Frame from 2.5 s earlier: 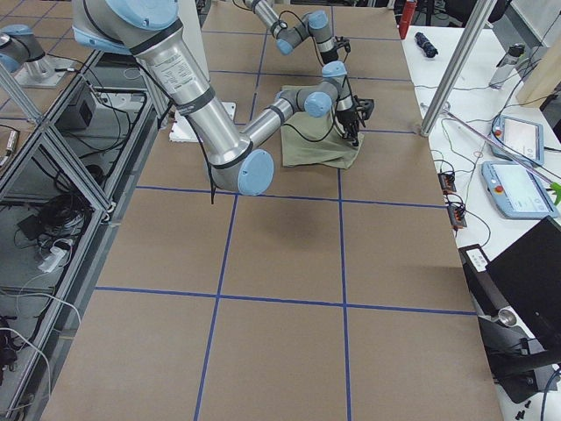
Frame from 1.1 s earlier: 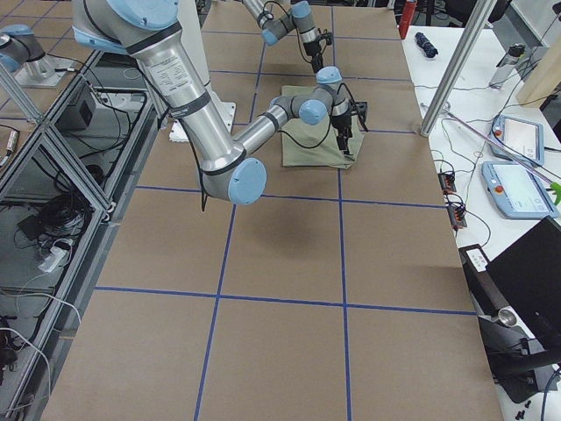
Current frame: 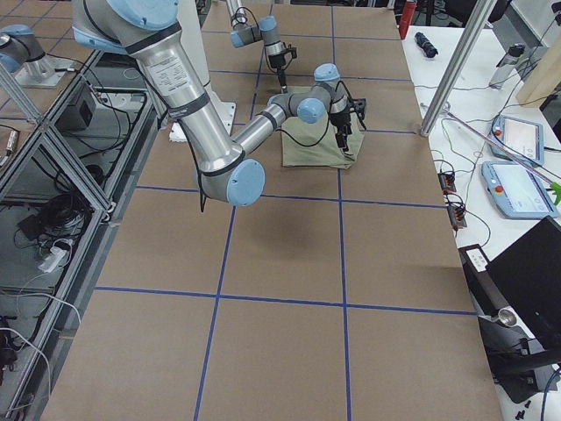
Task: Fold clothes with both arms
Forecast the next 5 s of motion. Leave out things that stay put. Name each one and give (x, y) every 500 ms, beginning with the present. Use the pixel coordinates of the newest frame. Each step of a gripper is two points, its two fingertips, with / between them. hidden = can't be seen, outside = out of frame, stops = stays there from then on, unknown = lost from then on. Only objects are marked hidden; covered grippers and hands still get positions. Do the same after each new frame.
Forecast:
olive green shirt: (320, 127) (320, 125) (320, 123) (324, 119) (344, 110) (350, 108) stops
robot's left gripper: (286, 91)/(286, 94) (286, 92)/(286, 93) (288, 86)/(288, 86) (319, 76)/(319, 76) (364, 74)/(364, 74) (380, 71)/(379, 76) (375, 63)/(372, 73) (373, 63)/(370, 72) stops
robot's right gripper: (349, 135)/(346, 151) (349, 135)/(346, 151) (348, 135)/(345, 151) (348, 135)/(345, 151) (347, 135)/(344, 150) (346, 130)/(343, 146) (349, 117)/(343, 131) (339, 125)/(335, 134) (335, 132)/(331, 141) (333, 135)/(330, 141) (332, 135)/(332, 135)

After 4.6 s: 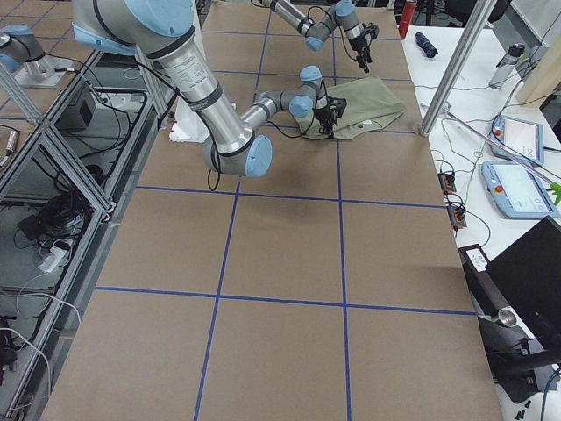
olive green shirt: (349, 109) (349, 107) (339, 113) (329, 121) (322, 125) stops
robot's right gripper: (332, 136)/(331, 139) (331, 133)/(331, 133) (299, 132)/(299, 133) (281, 137)/(281, 137) (282, 130)/(280, 137) (281, 124)/(282, 137) (273, 129)/(276, 139) (272, 131)/(274, 139) (273, 135)/(273, 136) (276, 136)/(276, 136) (272, 148)/(272, 148)

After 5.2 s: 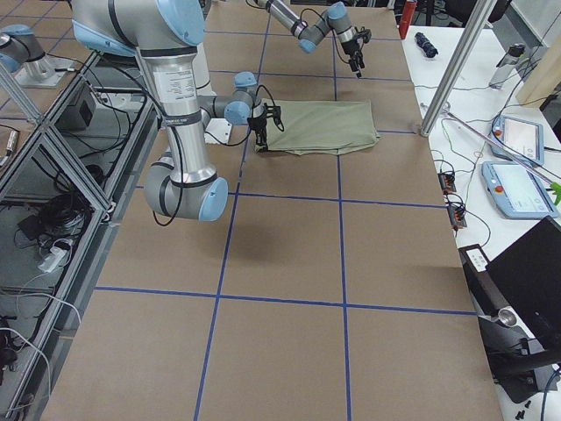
robot's left gripper: (363, 69)/(360, 78) (362, 69)/(359, 77) (340, 69)/(337, 74) (294, 74)/(294, 76) (275, 88)/(279, 88) (268, 99)/(272, 101) (264, 102)/(268, 103) stops
robot's right gripper: (266, 150)/(266, 150) (271, 137)/(269, 146) (285, 116)/(281, 134) (286, 120)/(281, 139) (288, 121)/(282, 141) (288, 122)/(282, 141) (288, 122)/(282, 142) (288, 123)/(282, 142) (289, 127)/(281, 145) (279, 126)/(269, 142) (271, 133)/(261, 147)

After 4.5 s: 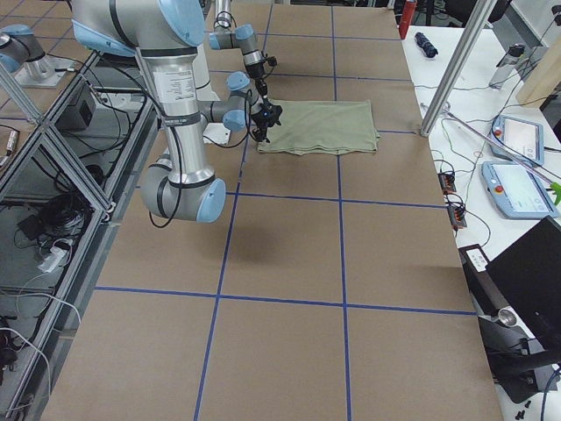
olive green shirt: (319, 127) (319, 127) (321, 126) (323, 125) (323, 124) (301, 121) (297, 122) (301, 124) (305, 124) stops
robot's left gripper: (267, 104)/(267, 105) (267, 104)/(267, 104) (267, 104)/(267, 104) (267, 104)/(267, 104) (264, 96)/(264, 96) (250, 64)/(250, 64) (262, 74)/(263, 74) (291, 81)/(291, 81) (309, 86)/(309, 86) (321, 91)/(321, 92) (323, 91)/(324, 94)
robot's right gripper: (279, 126)/(269, 142) (271, 133)/(261, 147) (271, 133)/(261, 145) (270, 135)/(267, 138) (269, 119)/(269, 120) (257, 100)/(256, 101) (271, 107)/(270, 108) (290, 113)/(289, 114) (304, 116)/(303, 117) (319, 125)/(318, 126) (326, 128)/(323, 133)

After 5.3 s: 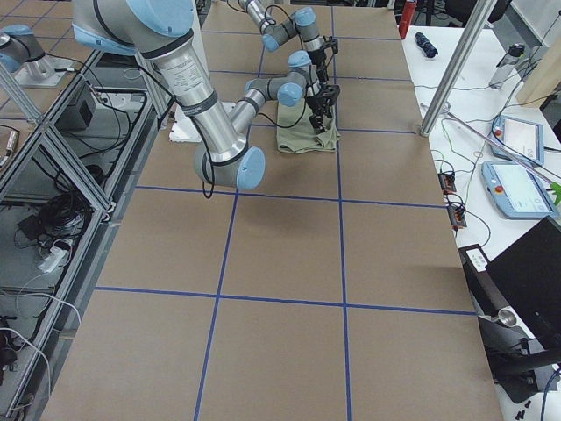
robot's left gripper: (327, 82)/(326, 89) (329, 78)/(327, 86) (329, 78)/(328, 86) (329, 78)/(328, 86) (329, 79)/(327, 87) (321, 90)/(319, 99) (321, 99)/(320, 109) (337, 96)/(338, 107) (352, 88)/(353, 98) (348, 64)/(346, 75) (348, 22)/(341, 33)
robot's right gripper: (329, 119)/(323, 131) (311, 117)/(305, 131) (313, 127)/(308, 140) (340, 140)/(335, 151) (360, 146)/(357, 158) (357, 133)/(355, 147) (357, 131)/(355, 146) (356, 133)/(355, 147) (355, 136)/(354, 150) (360, 142)/(362, 158) (371, 167)/(380, 186)

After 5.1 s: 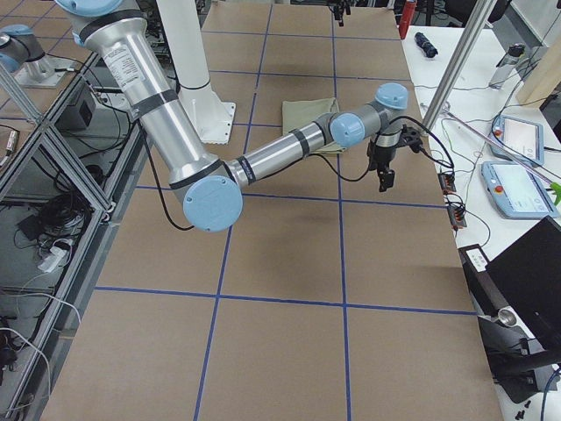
robot's left gripper: (348, 17)/(341, 28) outside/(329, 4) outside/(318, 3) outside/(310, 2) outside stops
robot's right gripper: (372, 171)/(382, 191) (359, 220)/(370, 245) (320, 263)/(326, 292) (315, 264)/(321, 294) stops

